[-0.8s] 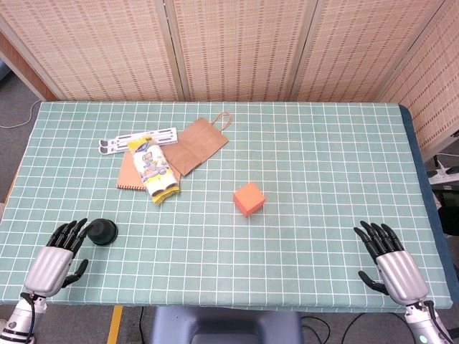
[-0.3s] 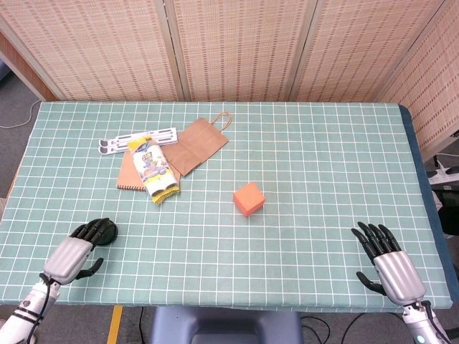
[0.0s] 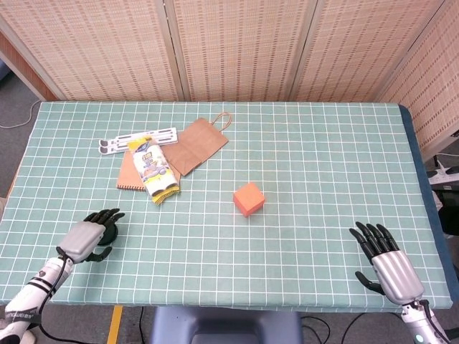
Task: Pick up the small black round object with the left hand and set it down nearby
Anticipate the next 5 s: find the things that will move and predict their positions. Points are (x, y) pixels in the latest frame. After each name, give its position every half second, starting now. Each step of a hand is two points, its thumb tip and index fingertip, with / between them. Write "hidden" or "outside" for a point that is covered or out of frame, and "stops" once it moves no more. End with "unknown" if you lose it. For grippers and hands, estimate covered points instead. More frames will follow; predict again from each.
black dice cup cover: (102, 231) (102, 231) (102, 231) (101, 231) (99, 230) (107, 226) (119, 214) (115, 209) (100, 221) (94, 225) (113, 230)
black round dice cup base: (104, 232) (104, 232) (104, 232) (103, 232) (101, 232) (110, 228) (126, 216) (124, 210) (103, 222) (96, 225) (115, 230)
left robot hand: (110, 248)/(124, 214) (106, 248)/(120, 212) (104, 247)/(118, 213) (102, 247)/(114, 216) (100, 246)/(110, 217) (108, 242)/(118, 213) (119, 229)/(130, 199) (115, 224)/(127, 195) (99, 236)/(112, 208) (93, 241)/(105, 210) (111, 245)/(124, 215)

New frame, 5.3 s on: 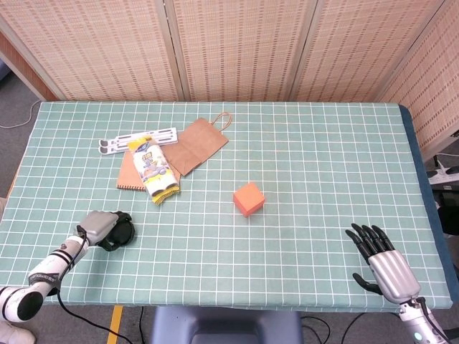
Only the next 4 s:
black dice cup cover: (119, 231) (114, 229) (113, 227) (115, 227) (115, 227) (115, 227) (116, 225) (108, 217) (85, 209)
left robot hand: (118, 245)/(131, 218) (113, 244)/(126, 215) (112, 243)/(127, 211) (116, 242)/(133, 209) (112, 240)/(128, 208) (108, 241)/(122, 213) (109, 238)/(122, 210) (102, 230)/(112, 203) (81, 222)/(88, 194)

